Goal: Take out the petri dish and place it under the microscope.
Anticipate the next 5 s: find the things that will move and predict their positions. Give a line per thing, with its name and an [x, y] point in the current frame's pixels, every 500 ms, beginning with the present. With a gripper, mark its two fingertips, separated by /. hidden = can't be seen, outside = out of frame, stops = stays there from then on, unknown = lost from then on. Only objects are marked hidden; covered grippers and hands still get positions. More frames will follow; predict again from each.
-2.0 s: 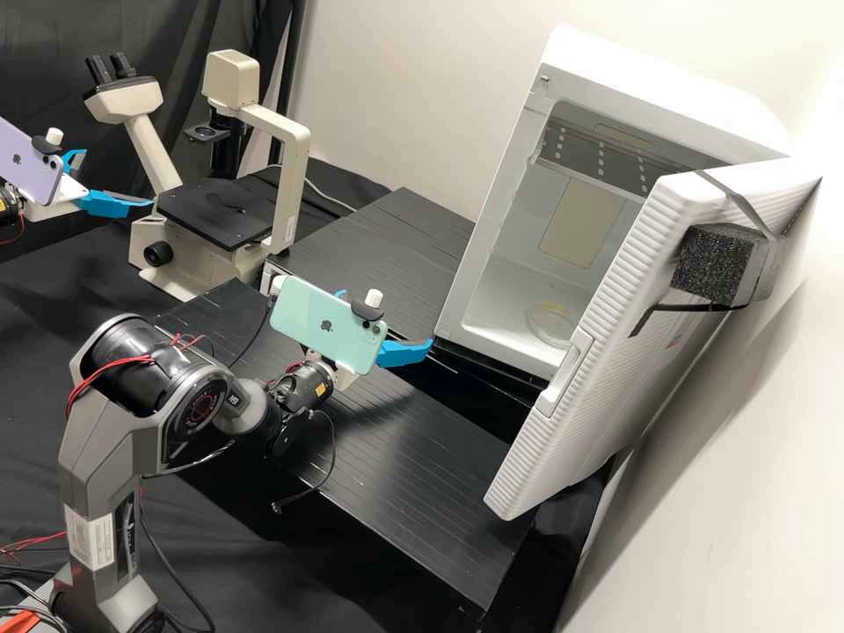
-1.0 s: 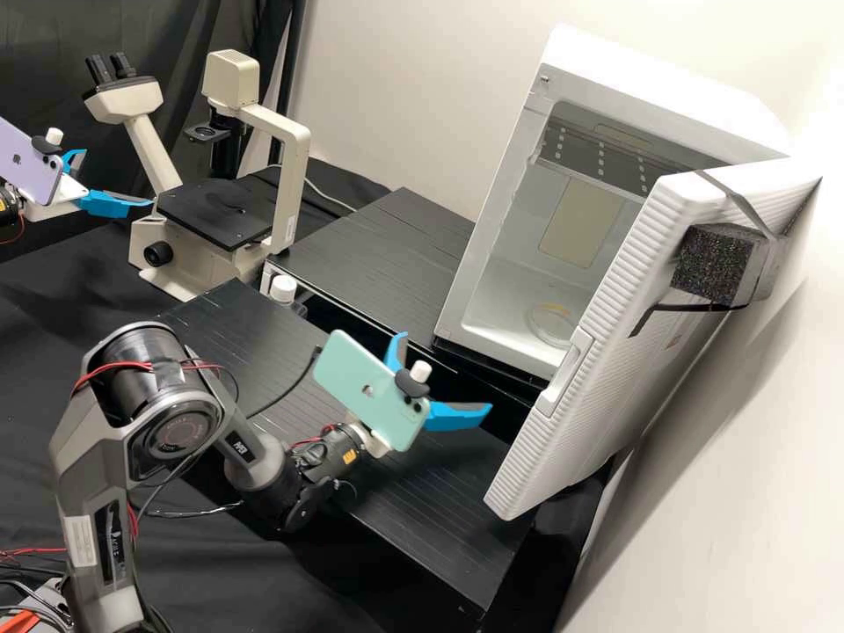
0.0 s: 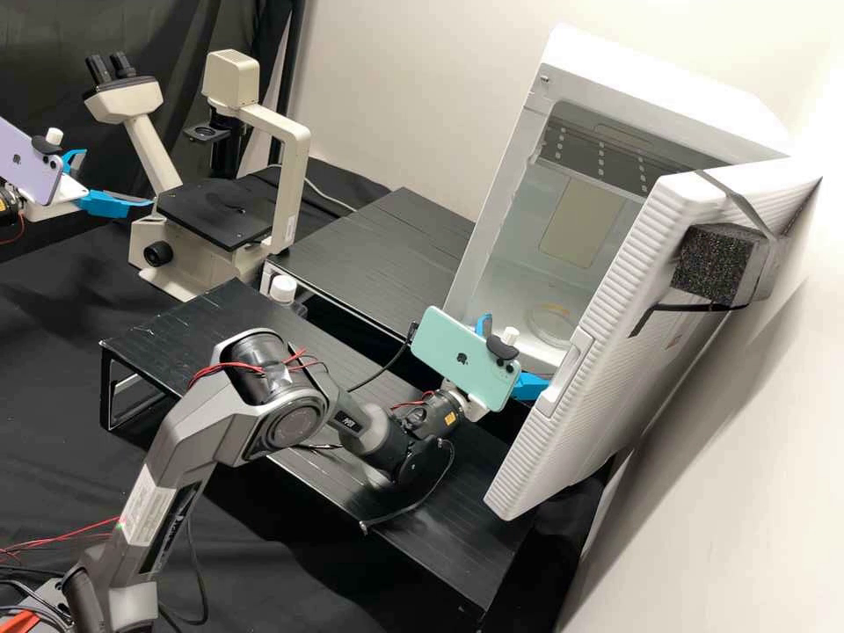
robot's right gripper: [573, 382]/[489, 320] [580, 371]/[497, 307] [599, 361]/[510, 303] [589, 359]/[500, 308] [597, 360]/[508, 310] [603, 356]/[514, 308] [601, 356]/[513, 308] [601, 353]/[512, 306] [582, 343]/[527, 314] stops

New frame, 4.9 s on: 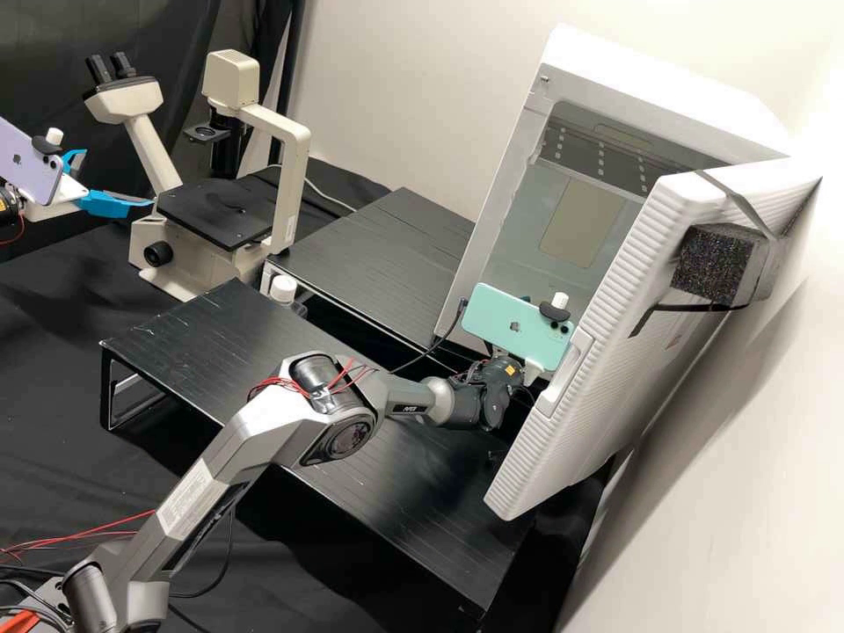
clear petri dish: [551, 323] [545, 323] [523, 340] [449, 336] [324, 269] [256, 217] [226, 201] [217, 200] [220, 200] [226, 200] [231, 200]
robot's right gripper: [583, 344]/[528, 314] [577, 343]/[522, 314] [565, 356]/[508, 320] [491, 364]/[432, 325] [357, 274]/[286, 256] [293, 212]/[222, 200] [260, 199]/[193, 190] [253, 201]/[190, 195] [253, 209]/[193, 202] [258, 205]/[200, 194] [261, 201]/[205, 190]

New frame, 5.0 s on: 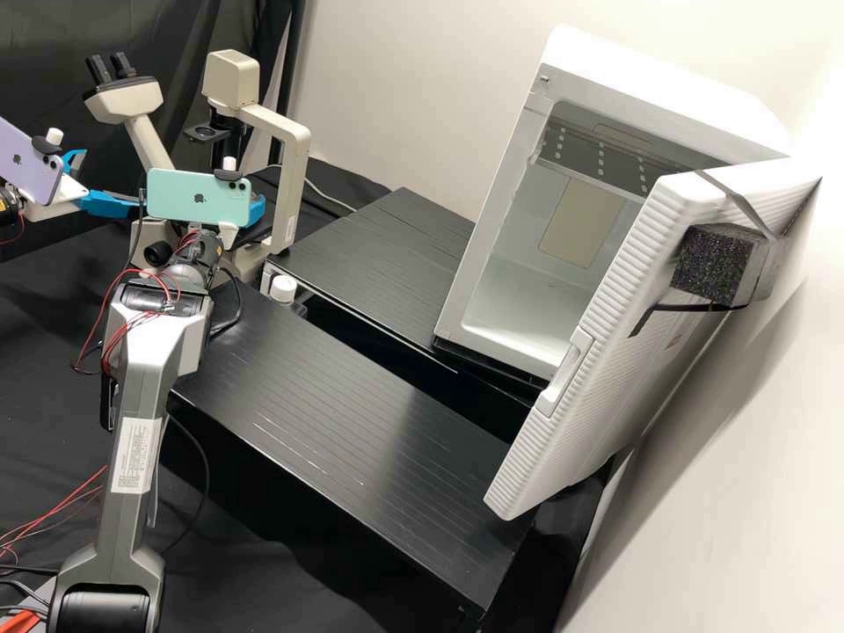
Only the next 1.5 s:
robot's right gripper: [261, 201]/[205, 190] [277, 205]/[189, 188] [276, 205]/[188, 192] [273, 214]/[180, 197]

